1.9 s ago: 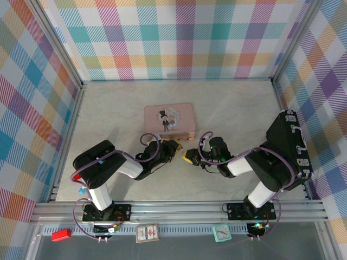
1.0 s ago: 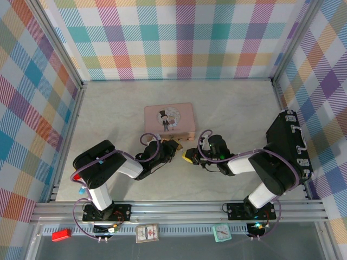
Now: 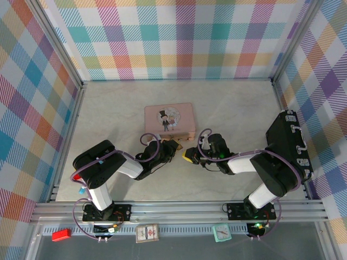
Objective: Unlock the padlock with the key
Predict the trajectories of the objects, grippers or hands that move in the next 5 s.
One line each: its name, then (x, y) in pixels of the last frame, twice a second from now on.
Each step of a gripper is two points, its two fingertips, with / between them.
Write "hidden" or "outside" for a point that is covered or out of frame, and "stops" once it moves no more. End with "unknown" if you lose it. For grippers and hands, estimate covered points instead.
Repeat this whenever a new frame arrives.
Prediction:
pink tin case: (170, 122) (170, 122) (170, 122) (171, 122) (172, 122) (173, 122) (176, 122) stops
robot's right gripper: (183, 154)/(183, 155) (183, 154)/(183, 154) (183, 152)/(183, 152) (183, 152)/(183, 152) (185, 150)/(185, 150) (186, 150)/(186, 150) (187, 144)/(190, 148) (191, 142)/(198, 144) (185, 163)/(192, 156) (181, 160)/(186, 152) (182, 158)/(186, 151)

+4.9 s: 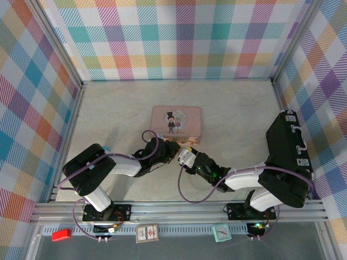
brass padlock: (178, 147) (177, 148) (176, 148) (177, 148) (178, 147) (178, 148) (180, 148) (180, 148) (182, 146) (183, 144) (185, 142)
robot's left gripper: (179, 147)/(180, 146) (180, 147)/(180, 146) (179, 147)/(180, 146) (179, 147)/(179, 146) (179, 148)/(179, 147) (175, 148)/(178, 144) (169, 146)/(173, 141) (145, 137)/(152, 132) (142, 130)/(152, 127) (155, 135)/(165, 134) (160, 134)/(169, 133)
robot's right gripper: (181, 158)/(187, 150) (182, 155)/(184, 151) (182, 153)/(183, 152) (182, 153)/(182, 152) (181, 154)/(181, 154) (181, 156)/(181, 155) (183, 155)/(183, 155) (184, 154)/(189, 154) (182, 145)/(189, 143) (187, 133)/(195, 133) (186, 139)/(192, 140)

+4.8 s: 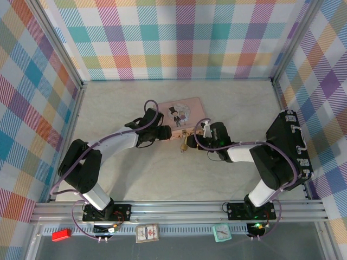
brass padlock: (184, 142) (185, 142) (185, 141) (184, 141) (184, 141) (183, 140) (183, 140) (185, 138) (187, 136) (189, 135) (191, 133)
small silver key: (183, 151) (183, 150) (183, 149) (181, 148) (181, 148) (179, 147) (178, 146) (180, 144) (182, 143) (184, 141) (186, 139)
robot's right gripper: (186, 140)/(193, 141) (188, 138)/(192, 140) (186, 138)/(189, 139) (184, 136)/(186, 137) (183, 136)/(185, 137) (184, 136)/(184, 136) (185, 136)/(185, 136) (187, 134)/(187, 134) (190, 133)/(190, 133) (192, 132)/(192, 132) (195, 130)/(196, 130)

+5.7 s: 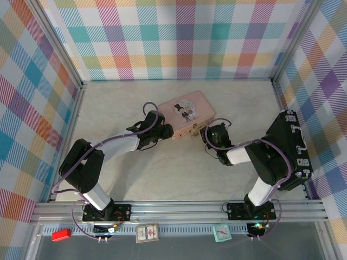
brass padlock: (198, 131) (201, 133) (207, 134) (209, 150) (212, 166) (208, 171) stops
small silver key: (192, 136) (195, 139) (200, 141) (206, 158) (211, 175) (210, 180) stops
robot's left gripper: (163, 133)/(171, 131) (162, 134)/(170, 132) (151, 138)/(160, 137) (140, 143)/(149, 144) (134, 146)/(144, 148) (133, 147)/(143, 148) (132, 147)/(143, 148) (128, 146)/(140, 146) (106, 134)/(128, 131) (108, 130)/(128, 129) (108, 127)/(127, 126)
robot's right gripper: (202, 129)/(202, 129) (204, 131)/(204, 131) (208, 132)/(208, 132) (212, 138)/(213, 138) (212, 162)/(213, 162) (206, 168)/(207, 168) (203, 167)/(206, 167) (205, 154)/(212, 154) (215, 137)/(235, 134) (221, 132)/(242, 131) (227, 130)/(248, 130)

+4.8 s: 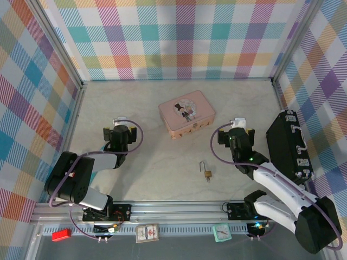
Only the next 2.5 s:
robot's right gripper: (224, 130)/(245, 130) (230, 127)/(250, 128) (229, 125)/(248, 125) (234, 123)/(252, 125) stops

